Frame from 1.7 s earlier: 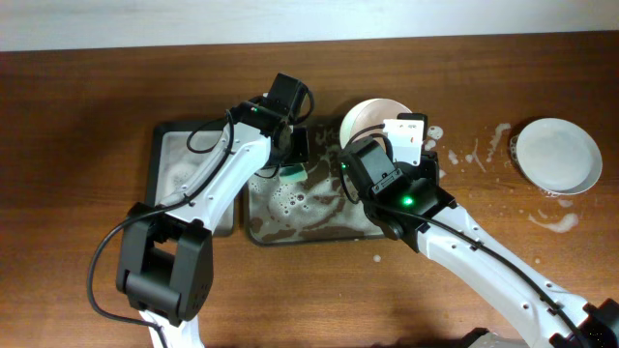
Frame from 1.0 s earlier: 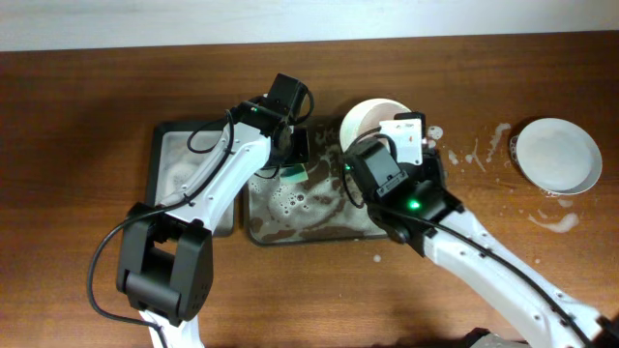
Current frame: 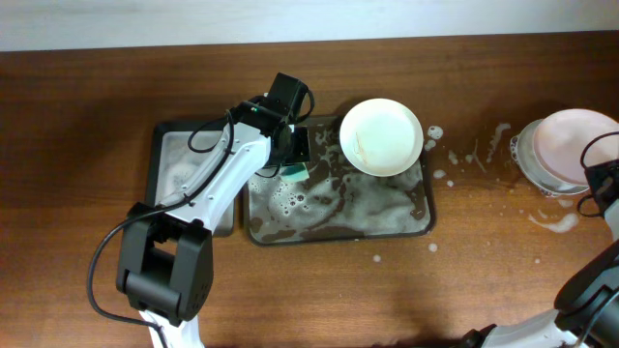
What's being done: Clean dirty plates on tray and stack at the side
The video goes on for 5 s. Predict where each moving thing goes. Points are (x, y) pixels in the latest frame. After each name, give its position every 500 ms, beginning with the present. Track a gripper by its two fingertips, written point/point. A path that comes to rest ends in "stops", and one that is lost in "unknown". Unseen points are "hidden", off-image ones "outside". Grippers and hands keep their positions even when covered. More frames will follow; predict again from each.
pink plate: (576, 147) (571, 150) (565, 152) (560, 155) stops
cream plate: (381, 137) (372, 146) (363, 155) (354, 163) (353, 164) (352, 165) (351, 167) (341, 172) (310, 159) (322, 157) (325, 156)
green sponge: (294, 170) (294, 170) (294, 170) (294, 170) (294, 170) (293, 171) (293, 171) (293, 170) (294, 167) (303, 168) (321, 173)
robot's left gripper: (292, 156)/(292, 156) (293, 156)/(293, 156) (293, 156)/(293, 156) (293, 156)/(293, 156) (293, 156)/(293, 156) (293, 156)/(293, 156) (292, 158)/(292, 158) (292, 157)/(292, 157) (293, 160)/(293, 160) (296, 153)/(296, 153) (306, 146)/(306, 146)
robot's right gripper: (608, 182)/(608, 183) (583, 147)/(590, 163) (409, 164)/(416, 169) (383, 188)/(388, 191) (395, 138)/(414, 137) (382, 151)/(394, 148) (386, 156)/(389, 155) (375, 175)/(375, 175) (344, 173)/(344, 173) (358, 171)/(359, 171) (360, 170)/(360, 170)

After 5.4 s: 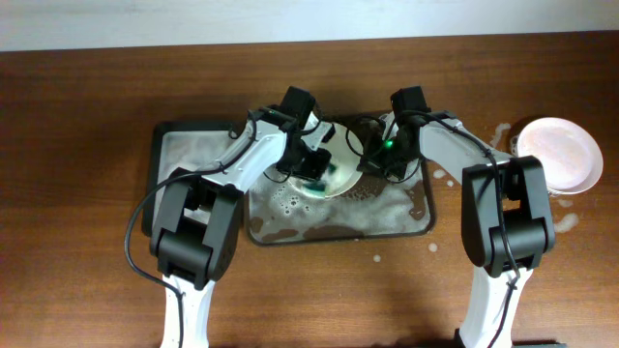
cream plate: (324, 159) (325, 155) (325, 156) (325, 154) (325, 155) (324, 155) (323, 154) (320, 156) (353, 149) (411, 116) (416, 128)
green sponge: (316, 182) (310, 153) (312, 172) (310, 153) (314, 166) (312, 157) (314, 150) (280, 145) (284, 151) (296, 169) (289, 168)
robot's left gripper: (323, 178)/(323, 178) (301, 138)/(301, 138) (326, 172)/(326, 172) (295, 152)/(295, 152) (315, 138)/(315, 138) (334, 172)/(334, 172) (303, 139)/(303, 139) (276, 134)/(276, 134) (287, 136)/(287, 136) (299, 159)/(299, 159) (300, 158)/(300, 158)
robot's right gripper: (360, 170)/(360, 170) (360, 170)/(360, 170) (360, 169)/(360, 170) (360, 169)/(361, 169) (360, 169)/(361, 169) (360, 169)/(360, 169) (360, 169)/(360, 169) (357, 170)/(357, 170) (406, 153)/(406, 153) (446, 154)/(446, 154) (449, 157)/(449, 157)

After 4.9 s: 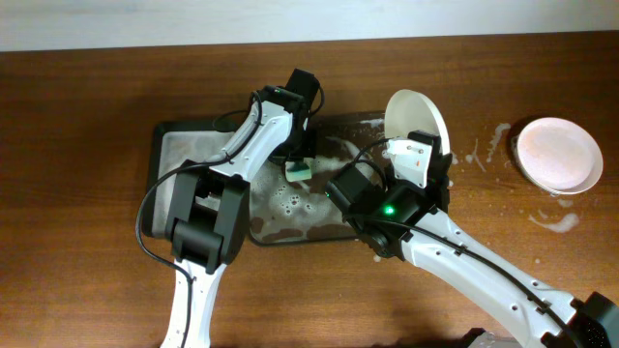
cream plate: (417, 129) (415, 126) (416, 122) (422, 123) (448, 136) (538, 140) (561, 154) stops
green sponge: (298, 169) (254, 163) (205, 179) (211, 188) stops
robot's left gripper: (300, 158)/(300, 158) (282, 151)/(282, 151) (191, 175)/(207, 173) (179, 166)/(225, 158) stops
robot's right gripper: (449, 157)/(449, 157) (447, 154)/(447, 155) (446, 154)/(446, 154) (454, 149)/(454, 149) (498, 136)/(499, 136) (581, 158)/(581, 158) (591, 166)/(598, 189) (537, 97)/(576, 114) (496, 186)/(553, 195) (441, 201)/(497, 189) (424, 214)/(475, 204)

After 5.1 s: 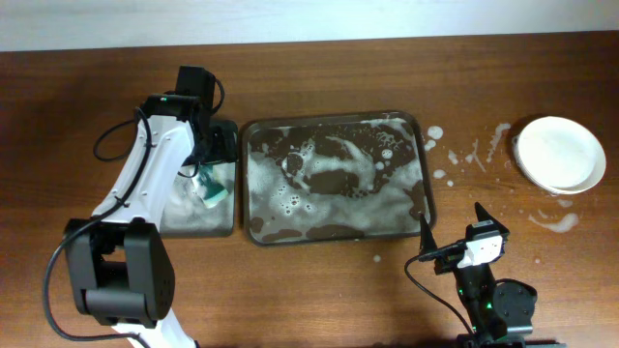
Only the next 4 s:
robot's left gripper: (180, 165)/(226, 157) (180, 165)/(226, 157) (177, 164)/(223, 156) (157, 121)/(209, 109) (153, 180)/(209, 182) (146, 197)/(204, 198) (152, 216)/(207, 217) stops

